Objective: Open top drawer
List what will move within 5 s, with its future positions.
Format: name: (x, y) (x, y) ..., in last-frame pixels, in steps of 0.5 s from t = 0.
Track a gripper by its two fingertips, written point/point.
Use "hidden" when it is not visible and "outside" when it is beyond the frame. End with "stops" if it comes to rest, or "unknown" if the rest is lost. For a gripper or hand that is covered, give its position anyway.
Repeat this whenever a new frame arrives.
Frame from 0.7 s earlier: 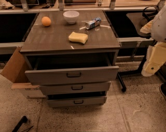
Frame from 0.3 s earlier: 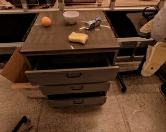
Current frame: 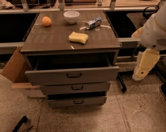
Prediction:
gray top drawer: (72, 69) (72, 69) (72, 70) (72, 70) (72, 71) (72, 71) (72, 71) (72, 72) (72, 73) (72, 76) (72, 81)
robot gripper with yellow fingers: (136, 78)/(132, 36) (121, 84)/(117, 47) (113, 87)/(110, 52) (108, 88)/(105, 55) (101, 91)/(97, 60) (95, 92)/(92, 63) (91, 93)/(88, 66) (88, 95)/(86, 70) (88, 95)/(87, 75) (90, 92)/(89, 81) (91, 95)/(90, 88)

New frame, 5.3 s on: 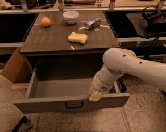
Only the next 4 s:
robot gripper with yellow fingers: (91, 100)/(90, 92) (91, 100)/(90, 93) (91, 101)/(90, 94) (92, 104)/(90, 94) (93, 112)/(91, 93) (97, 108)/(94, 84) (100, 104)/(97, 74) (105, 97)/(101, 63) (112, 84)/(107, 49)

